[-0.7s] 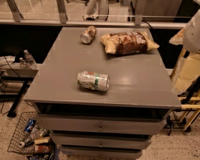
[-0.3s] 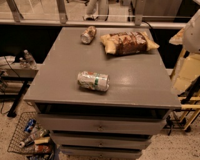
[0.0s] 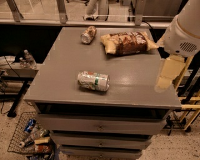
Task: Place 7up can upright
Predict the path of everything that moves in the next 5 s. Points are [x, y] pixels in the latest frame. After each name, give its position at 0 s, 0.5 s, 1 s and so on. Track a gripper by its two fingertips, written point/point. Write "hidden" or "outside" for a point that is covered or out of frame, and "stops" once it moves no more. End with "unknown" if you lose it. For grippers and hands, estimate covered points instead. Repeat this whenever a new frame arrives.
silver and green 7up can: [93, 81] [93, 81] [93, 81] [93, 81] [93, 81] [93, 80] [91, 77] [87, 73] [85, 69] [86, 64] [87, 59]
robot gripper with yellow fingers: [159, 91]/[156, 44] [128, 91]/[129, 46] [102, 93]/[107, 49] [88, 96]/[97, 53] [84, 94]/[93, 60] [84, 90]/[90, 68] [81, 85]/[87, 68] [77, 79]/[83, 64] [73, 74]/[80, 58] [75, 68]/[80, 51] [75, 64]/[81, 46]

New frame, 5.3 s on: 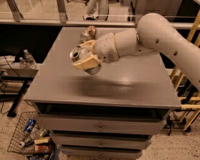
silver and green 7up can: [85, 60] [85, 61] [85, 63] [90, 59] [91, 56] [93, 58] [94, 62] [95, 63] [94, 63] [94, 65] [94, 69]
robot gripper with yellow fingers: [73, 64]/[79, 47] [71, 64]/[80, 46] [71, 63]/[83, 48] [77, 57]/[90, 44] [78, 52]/[93, 40] [80, 54]/[95, 43] [82, 58]/[97, 47] [83, 58]/[98, 48] [82, 58]/[97, 48] [79, 62]/[100, 47] [72, 72]/[108, 42]

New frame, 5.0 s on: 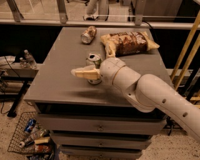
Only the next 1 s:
robot gripper with yellow fingers: [72, 72]/[108, 42] [74, 72]/[110, 42] [79, 70]/[113, 40]

